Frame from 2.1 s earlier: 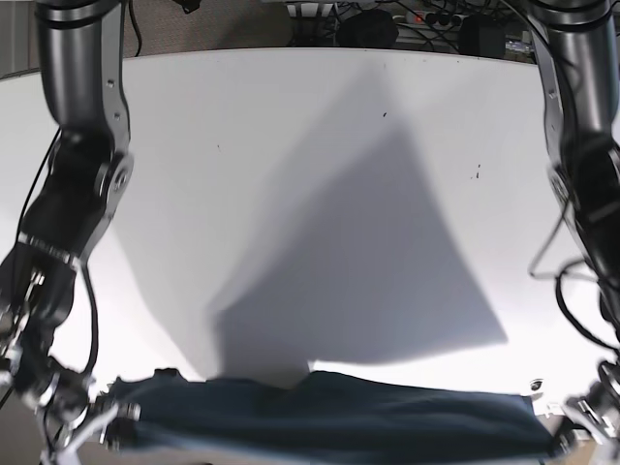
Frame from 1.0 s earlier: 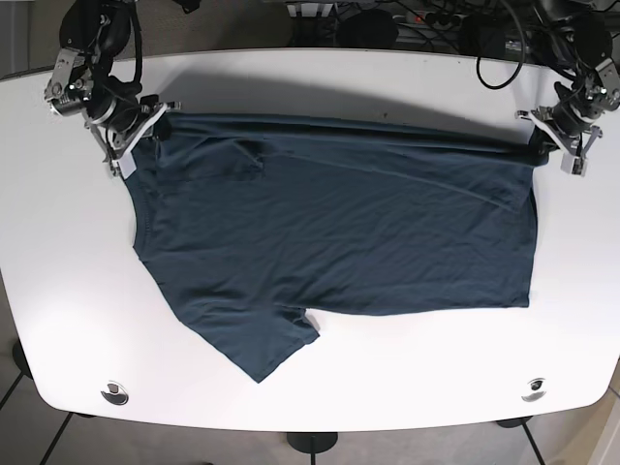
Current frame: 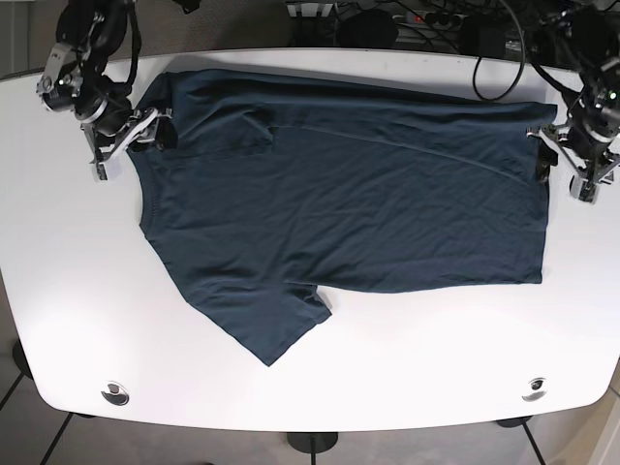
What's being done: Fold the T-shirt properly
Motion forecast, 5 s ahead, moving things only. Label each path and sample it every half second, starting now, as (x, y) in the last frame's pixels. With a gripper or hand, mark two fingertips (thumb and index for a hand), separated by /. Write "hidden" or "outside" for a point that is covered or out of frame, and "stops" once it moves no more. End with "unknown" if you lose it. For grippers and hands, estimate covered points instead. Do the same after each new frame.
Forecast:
dark blue T-shirt: (335, 197) (335, 197) (332, 196) (329, 195) (327, 195) (326, 195) (325, 196) (325, 196) (326, 197) (346, 172) (343, 171)
robot's left gripper: (576, 192)/(547, 183) (540, 179)/(519, 175) (541, 175)/(528, 173) (543, 171)/(531, 169) (543, 171)/(531, 169) (543, 171)/(531, 169) (542, 168)/(530, 165) (558, 146)/(536, 144) (541, 131)/(530, 131) (564, 93)/(558, 93) (595, 120)/(566, 119)
robot's right gripper: (171, 148)/(146, 149) (182, 162)/(160, 160) (171, 164)/(168, 164) (176, 157)/(160, 157) (167, 165)/(164, 165) (163, 190)/(162, 190) (162, 212)/(144, 210) (141, 116)/(116, 114) (150, 101)/(148, 101) (149, 82)/(146, 82) (149, 90)/(140, 89)

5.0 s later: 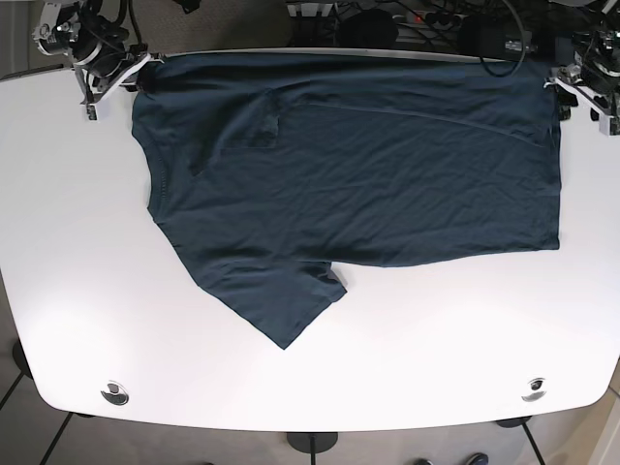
dark blue T-shirt: (343, 171) (343, 171) (343, 171) (342, 172) (341, 173) (340, 174) (342, 166) (348, 144) (343, 129) stops
robot's left gripper: (595, 120)/(566, 119) (563, 215)/(533, 210) (554, 261)/(526, 261) (592, 252)/(557, 260) (573, 245)/(540, 254) (542, 254)/(540, 255) (565, 264)/(564, 265) (567, 223)/(565, 223) (560, 161)/(558, 161) (578, 172)/(545, 165) (539, 156)/(508, 148)
robot's right gripper: (149, 90)/(140, 89) (150, 192)/(131, 189) (185, 282)/(167, 279) (232, 283)/(215, 281) (223, 279)/(221, 279) (222, 280)/(220, 280) (188, 291)/(185, 291) (164, 231)/(161, 231) (160, 160)/(158, 160) (187, 193)/(150, 193) (234, 210)/(203, 211)

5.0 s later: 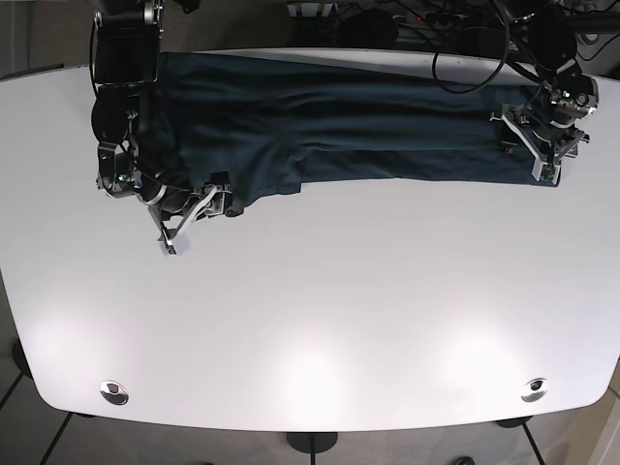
dark blue T-shirt: (341, 129) (341, 129) (341, 130) (347, 152) (348, 176) (346, 182) (346, 182) (302, 181) (301, 181) (299, 179) (283, 188)
robot's left gripper: (539, 156)/(508, 148) (539, 156)/(508, 148) (535, 155)/(504, 148) (537, 153)/(506, 148) (542, 184)/(510, 183) (565, 159)/(538, 166) (544, 182)/(541, 183) (402, 181)/(398, 178) (359, 193)/(333, 172) (436, 197)/(427, 192) (437, 192)/(433, 191)
robot's right gripper: (234, 210)/(203, 211) (181, 211)/(179, 211) (167, 146)/(141, 145) (208, 134)/(200, 134) (196, 192)/(188, 192) (196, 191)/(188, 191) (198, 189)/(190, 189) (201, 188)/(194, 188) (202, 188)/(194, 188) (148, 221)/(126, 209) (189, 204)/(170, 189)

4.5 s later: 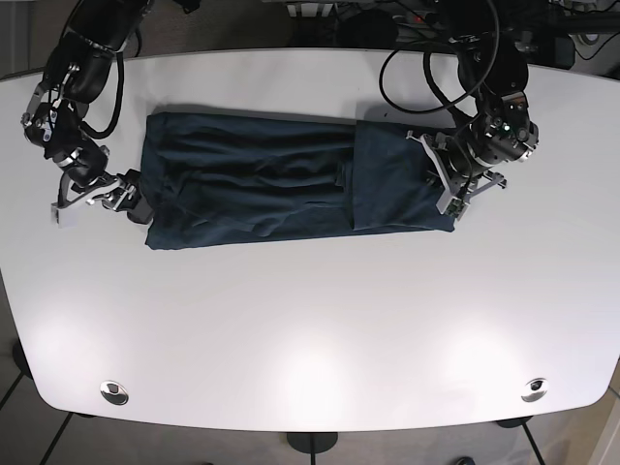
dark blue T-shirt: (299, 179) (283, 188) (266, 198) (261, 201) (263, 201) (267, 197) (270, 196) (273, 211) (299, 236) (321, 249) (381, 250)
robot's left gripper: (436, 197)/(427, 192) (437, 192)/(433, 191) (405, 190)/(402, 188) (313, 191)/(310, 189) (315, 195)/(311, 193) (483, 187)/(480, 186) (325, 183)/(322, 179) (314, 162)/(310, 160) (371, 263)/(367, 261) (391, 300)/(365, 286) (342, 278)/(300, 263)
robot's right gripper: (148, 221)/(126, 209) (189, 204)/(170, 189) (167, 208)/(165, 207) (252, 225)/(248, 226) (307, 208)/(272, 218) (379, 210)/(349, 224) (232, 262)/(222, 263) (219, 264)/(211, 265) (228, 224)/(219, 226) (284, 195)/(276, 198) (216, 224)/(208, 225)

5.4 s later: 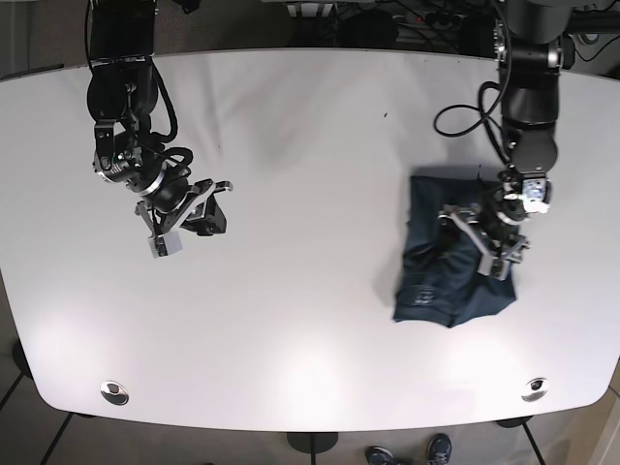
dark blue T-shirt: (457, 250) (608, 165) (610, 163) (610, 163) (610, 163) (609, 165) hidden hidden hidden hidden hidden
black printed T-shirt: hidden hidden hidden (361, 293) (370, 289) (370, 289) (358, 275) (337, 251) (316, 228) (312, 222) (311, 220)
human hand: outside outside outside outside (601, 372)/(612, 370) (609, 281)/(617, 257) outside outside outside outside outside
robot's left gripper: (483, 253)/(446, 241) outside/(610, 163) (601, 223)/(571, 206) (530, 221)/(490, 206) (528, 215)/(488, 202) (522, 206)/(483, 196) (520, 202)/(482, 192) (520, 213)/(481, 203) stops
robot's right gripper: (219, 232)/(210, 233) (220, 238)/(210, 240) (220, 215)/(210, 218) (222, 183)/(212, 186) (261, 239)/(246, 245) (360, 312)/(323, 329) (350, 306)/(347, 307) (286, 264)/(283, 265) (260, 189)/(255, 191) (310, 262)/(266, 284) (381, 263)/(345, 291)

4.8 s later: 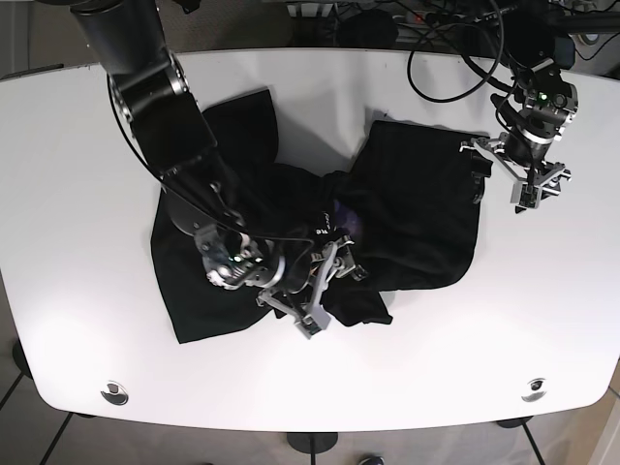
black printed T-shirt: (312, 221) (312, 218) (315, 213) (313, 228) (301, 297) (327, 338) (335, 353) (328, 358) (322, 357) (326, 358) (366, 363)
robot's left gripper: (519, 212)/(481, 202) (517, 206)/(479, 197) (517, 207)/(479, 198) (517, 207)/(479, 198) (467, 213)/(428, 199) (430, 222)/(391, 211) (452, 204)/(414, 200) (460, 248)/(423, 243) (426, 268)/(395, 259) (386, 252)/(365, 241) (452, 272)/(451, 271)
robot's right gripper: (361, 274)/(322, 297) (363, 278)/(328, 303) (363, 250)/(343, 268) (344, 288)/(339, 291) (357, 449)/(351, 452) outside outside outside outside outside outside

